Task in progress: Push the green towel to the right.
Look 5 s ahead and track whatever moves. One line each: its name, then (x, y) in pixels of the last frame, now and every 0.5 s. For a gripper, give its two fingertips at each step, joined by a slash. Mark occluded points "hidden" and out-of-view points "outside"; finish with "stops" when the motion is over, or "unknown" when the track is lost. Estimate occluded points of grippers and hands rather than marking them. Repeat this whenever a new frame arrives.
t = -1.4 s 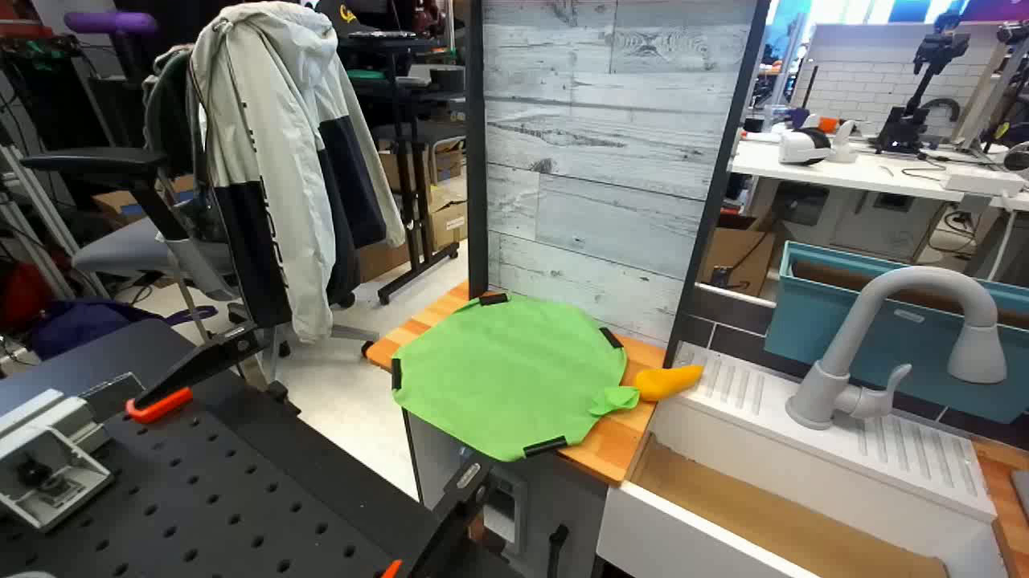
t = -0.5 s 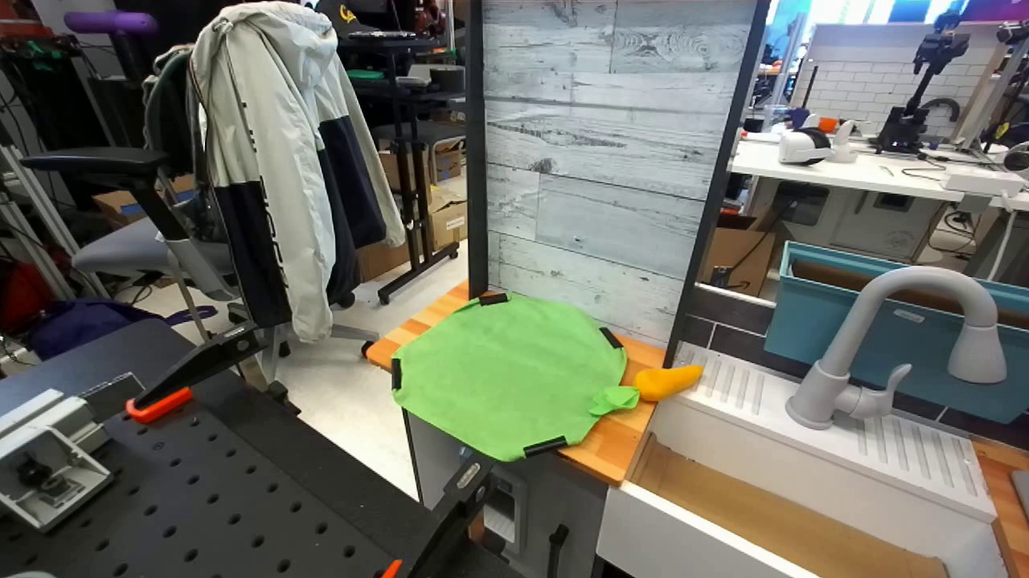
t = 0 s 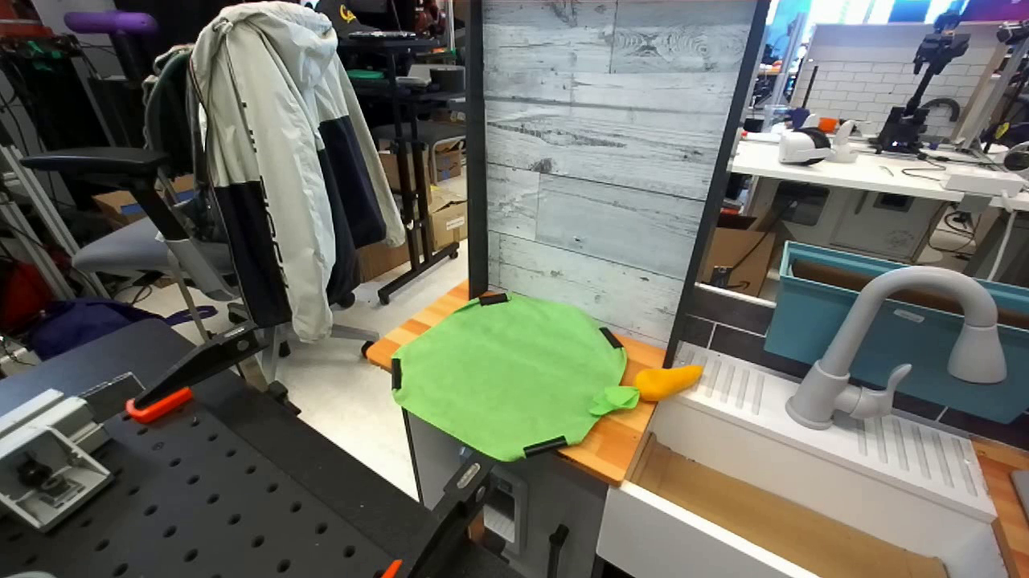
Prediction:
gripper: outside outside outside outside outside outside outside outside outside outside (544, 38)/(442, 30)

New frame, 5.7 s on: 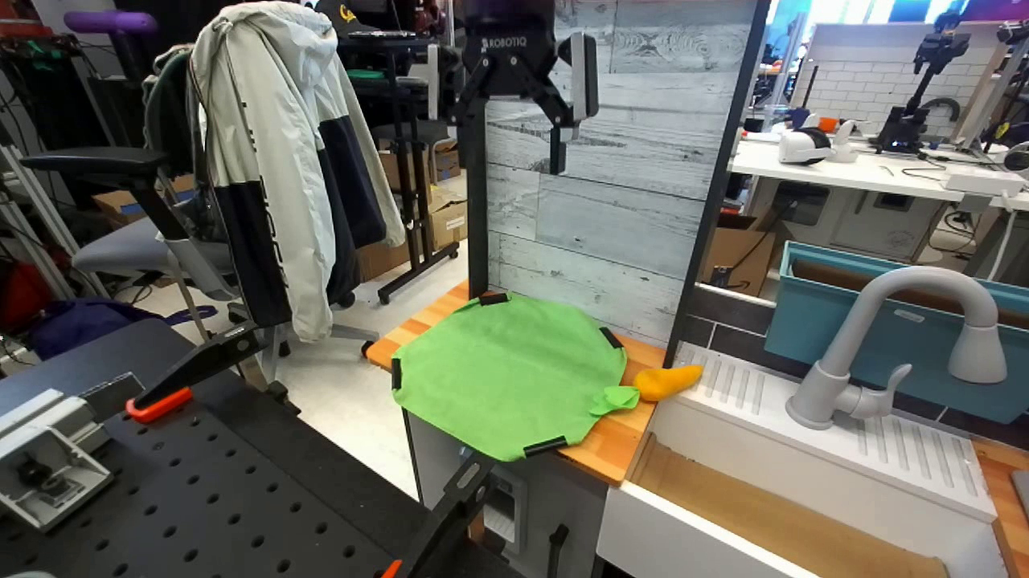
gripper: (557, 172)/(474, 169) (554, 240)/(478, 234) (557, 280)/(488, 270) (556, 316)/(493, 303) (551, 347)/(493, 330) (538, 358)/(483, 340) (529, 355)/(476, 340) (533, 355)/(480, 341) (536, 353)/(484, 340) (543, 356)/(490, 342) (556, 363)/(502, 347)

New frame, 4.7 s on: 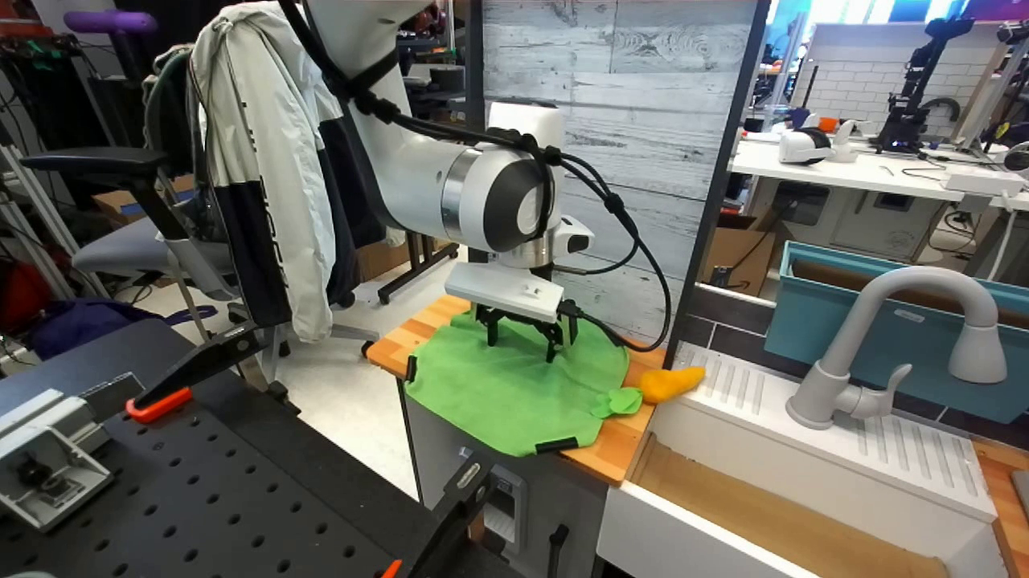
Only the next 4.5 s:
green towel: (518, 377) (533, 388) (551, 401) (569, 416) (579, 419) (588, 421) stops
orange plush carrot: (654, 389) (659, 396) (666, 404) (677, 418) (686, 442) (694, 467) (699, 482) stops
gripper: (548, 359)/(495, 344) (564, 367)/(510, 350) (586, 381)/(531, 359) (615, 401)/(560, 372) (643, 411)/(585, 377) (665, 410)/(607, 373) (648, 402)/(590, 367) (642, 374)/(580, 341) (650, 337)/(583, 306) (647, 340)/(580, 309)

